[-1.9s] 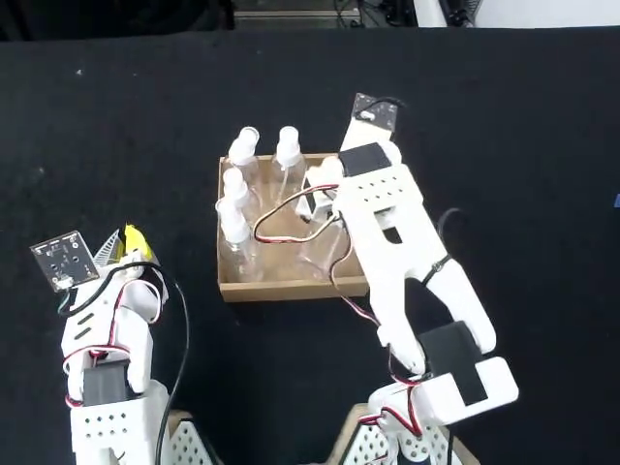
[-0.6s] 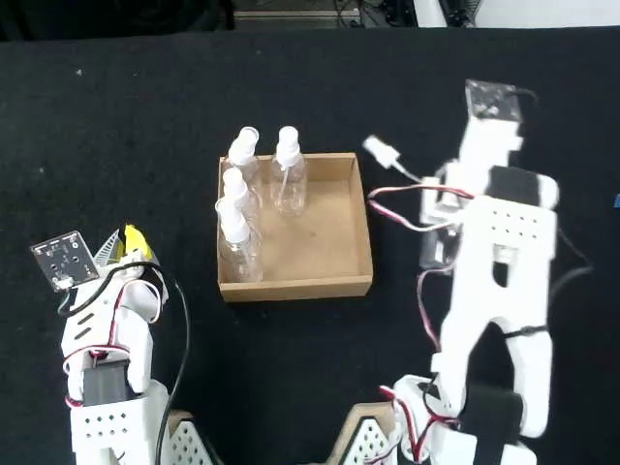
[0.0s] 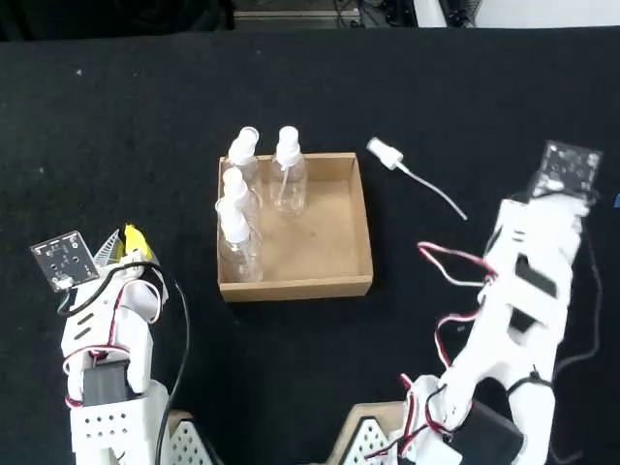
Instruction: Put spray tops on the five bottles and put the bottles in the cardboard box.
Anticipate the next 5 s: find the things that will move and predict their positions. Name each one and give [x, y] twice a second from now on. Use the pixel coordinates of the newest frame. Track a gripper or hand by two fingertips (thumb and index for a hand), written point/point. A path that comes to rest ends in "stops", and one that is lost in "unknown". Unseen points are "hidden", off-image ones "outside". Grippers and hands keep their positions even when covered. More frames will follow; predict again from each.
clear plastic bottle: [542, 201] [580, 191] [573, 207] [568, 221] [564, 233] [560, 246] stops
right gripper: [523, 188]/[559, 201] [556, 184]/[593, 204] [552, 197]/[592, 218] [548, 207]/[595, 232] [544, 216]/[600, 245] [540, 226]/[605, 259] [538, 195]/[590, 212] [536, 155]/[569, 151] [465, 155]/[498, 136] [418, 158]/[449, 136] [388, 154]/[416, 136]

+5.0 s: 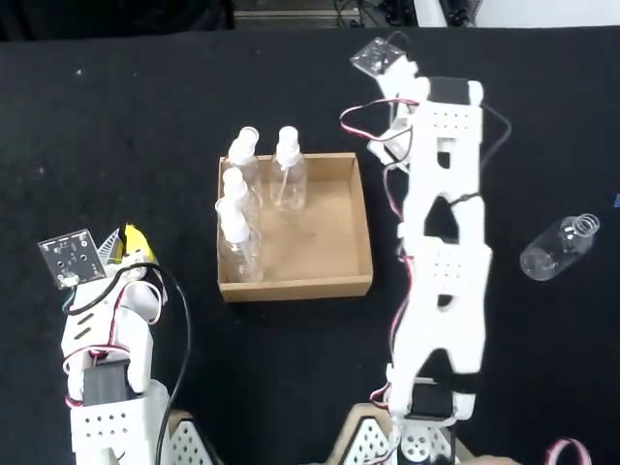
right gripper: [388, 154]/[416, 136] [381, 162]/[395, 148] [403, 153]/[416, 141] [482, 81]/[497, 78] outside outside outside outside outside outside [617, 155]/[618, 170]
human hand: [465, 463]/[486, 458] [448, 462]/[473, 453] [559, 454]/[575, 444] outside outside outside outside outside outside outside outside

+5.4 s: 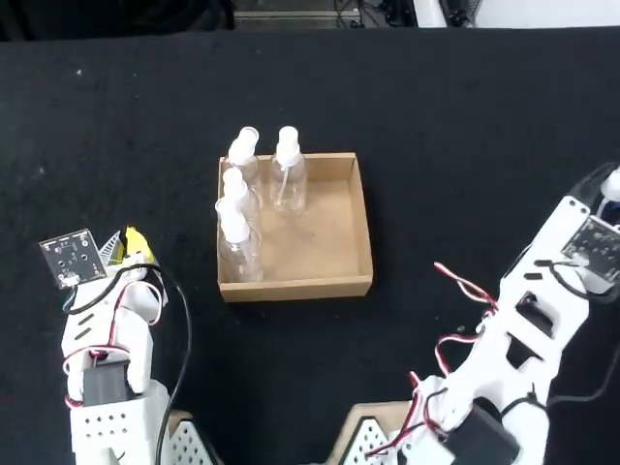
clear plastic bottle: hidden [559, 248] [559, 248] [559, 248] [559, 248] hidden [559, 248] [559, 248] [559, 248] [569, 238] [517, 222]
white spray top with tube: [604, 200] [594, 208] [588, 218] [585, 224] [585, 224] [585, 224] [585, 224] [585, 225] [585, 225] [585, 215] [528, 197]
right gripper: [610, 165]/[618, 181] [600, 176]/[618, 199] [594, 182]/[618, 213] [577, 197]/[618, 235] [557, 215]/[618, 253] [559, 212]/[618, 250] [558, 211]/[617, 252] [547, 224]/[610, 262] [559, 212]/[618, 251] [558, 208]/[601, 232] [500, 193]/[546, 209]

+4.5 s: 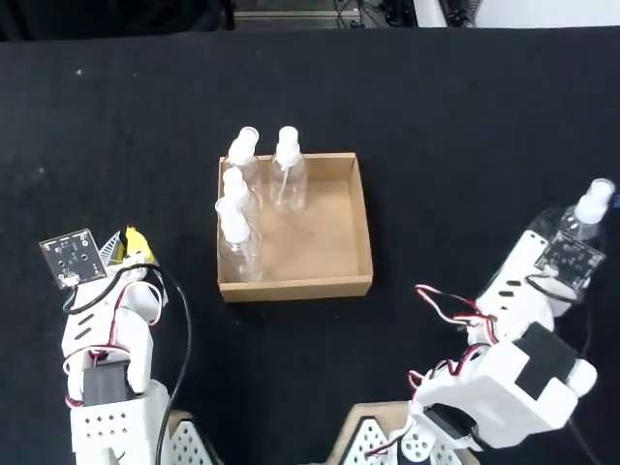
clear plastic bottle: [569, 238] [517, 222] [465, 206] [418, 205] [373, 213] [337, 222] [335, 231] [335, 231] [334, 231] [343, 248] [345, 249]
white spray top with tube: [585, 215] [528, 197] [471, 180] [421, 178] [376, 187] [338, 196] [334, 206] [335, 205] [334, 205] [346, 228] [347, 229]
right gripper: [558, 208]/[601, 232] [500, 193]/[546, 209] [443, 178]/[492, 185] [392, 181]/[442, 180] [346, 196]/[394, 188] [310, 211]/[355, 198] [308, 225]/[350, 211] [309, 224]/[351, 211] [307, 225]/[350, 210] [311, 232]/[374, 215] [319, 221]/[385, 205]

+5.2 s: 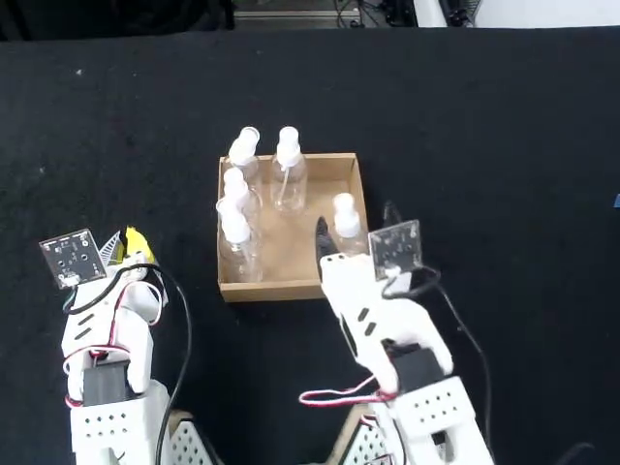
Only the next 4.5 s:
left gripper: [120, 231]/[128, 227] [120, 231]/[128, 227] [116, 238]/[125, 234] [146, 254]/[156, 252] [146, 292]/[155, 291] [144, 311]/[153, 310] stops
right gripper: [322, 216]/[389, 201] [330, 204]/[404, 187] [419, 217]/[436, 206] [469, 294]/[480, 294] [477, 316]/[487, 320] [457, 311]/[468, 314] [444, 305]/[455, 307] stops

